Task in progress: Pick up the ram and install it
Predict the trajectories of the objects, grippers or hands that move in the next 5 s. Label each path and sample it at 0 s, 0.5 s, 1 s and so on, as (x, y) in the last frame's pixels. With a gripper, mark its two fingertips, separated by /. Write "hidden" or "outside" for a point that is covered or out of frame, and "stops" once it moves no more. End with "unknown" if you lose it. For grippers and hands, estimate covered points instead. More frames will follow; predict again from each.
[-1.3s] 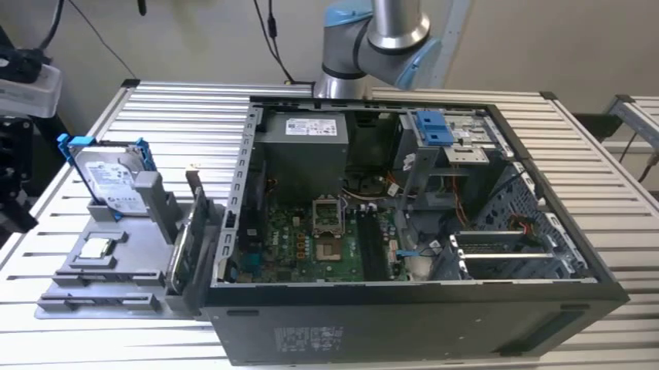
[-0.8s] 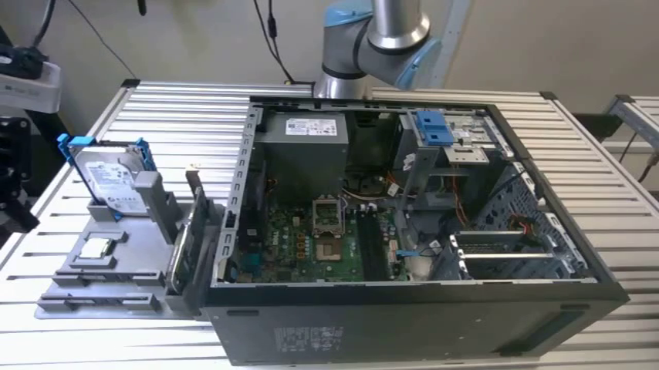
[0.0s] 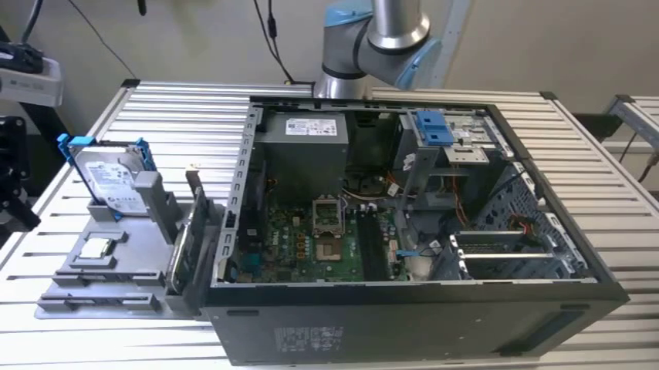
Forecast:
gripper: (27, 228)/(27, 228) (28, 228)/(27, 228) (28, 228)/(27, 228) (32, 221)/(23, 235) (36, 214)/(16, 242) (37, 212)/(15, 244) (40, 215)/(18, 247) (44, 218)/(23, 250) (46, 220)/(26, 251) (47, 223)/(27, 255) (51, 227)/(32, 258)

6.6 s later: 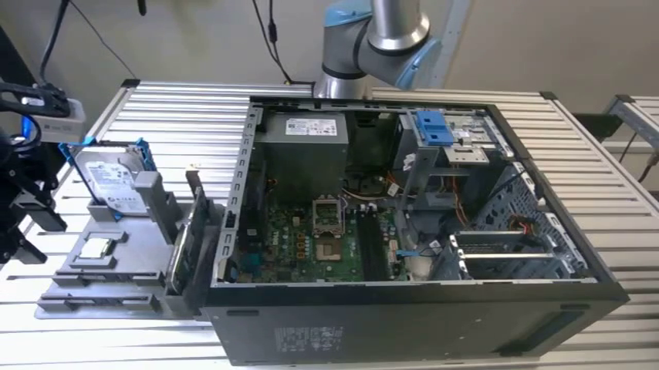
gripper: (56, 231)/(39, 262) (56, 231)/(38, 262) (57, 233)/(40, 263) (58, 235)/(41, 266) (60, 238)/(44, 269) (64, 241)/(48, 272) (67, 246)/(51, 276) (68, 249)/(52, 279) (70, 253)/(55, 283) (73, 258)/(58, 288) (76, 262)/(62, 292)

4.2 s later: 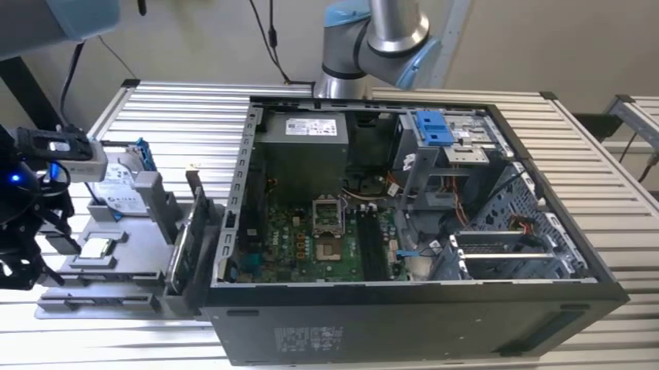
gripper: (71, 255)/(56, 285) (74, 260)/(60, 290) (77, 264)/(63, 294) (80, 267)/(66, 297) (82, 270)/(68, 300) (84, 273)/(71, 302) (85, 274)/(72, 304) (88, 276)/(75, 306) (91, 278)/(78, 307) stops

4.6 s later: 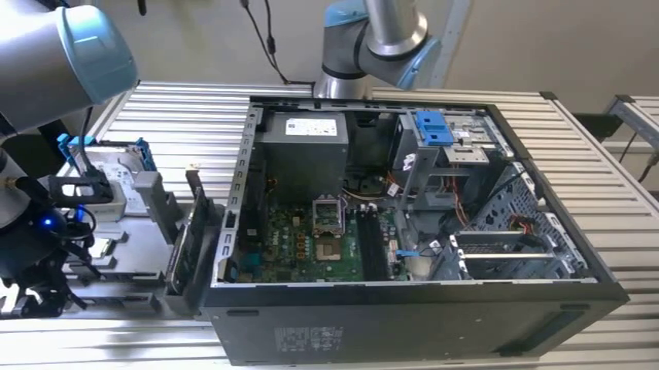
gripper: (91, 280)/(79, 309) (92, 282)/(80, 311) (94, 284)/(82, 312) (96, 285)/(85, 314) (98, 287)/(86, 315) (99, 288)/(87, 317) stops

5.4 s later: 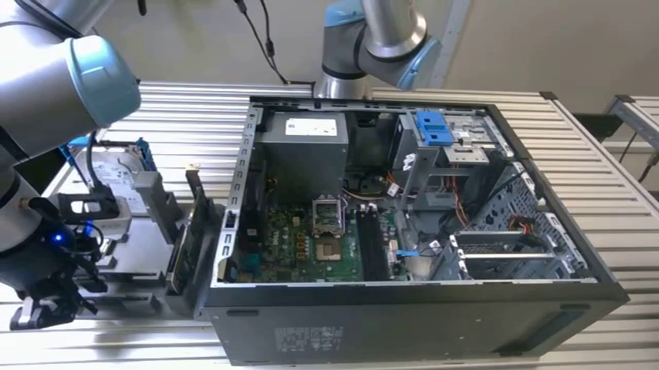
gripper: (99, 293)/(90, 314) (99, 293)/(90, 314) (98, 296)/(92, 311) (98, 296)/(92, 311) (96, 302)/(94, 305) (96, 302)/(94, 305) (96, 302)/(94, 305) (96, 302)/(95, 305) (95, 302)/(94, 305) (92, 299)/(91, 302) (89, 295)/(88, 298)

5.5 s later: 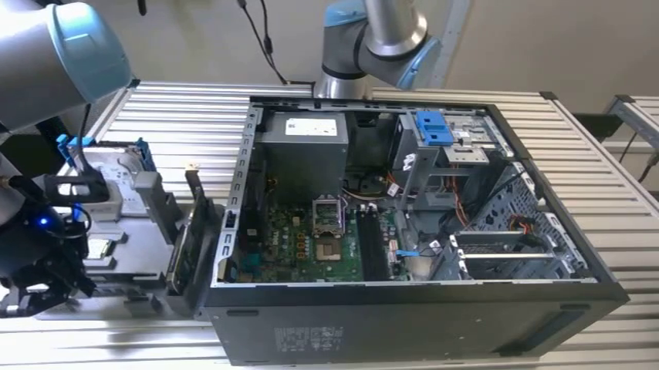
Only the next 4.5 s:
RAM stick: (95, 291) (93, 288) (92, 286) (90, 284) (89, 282) (88, 279) (88, 276) (86, 274) stops
gripper: (86, 293)/(85, 296) (84, 290)/(83, 294) (82, 288)/(80, 291) (79, 286)/(78, 289) (77, 284)/(76, 287) (75, 281)/(73, 284) (72, 279)/(71, 282) (69, 276)/(68, 279) (66, 273)/(65, 276) (64, 271)/(63, 274)

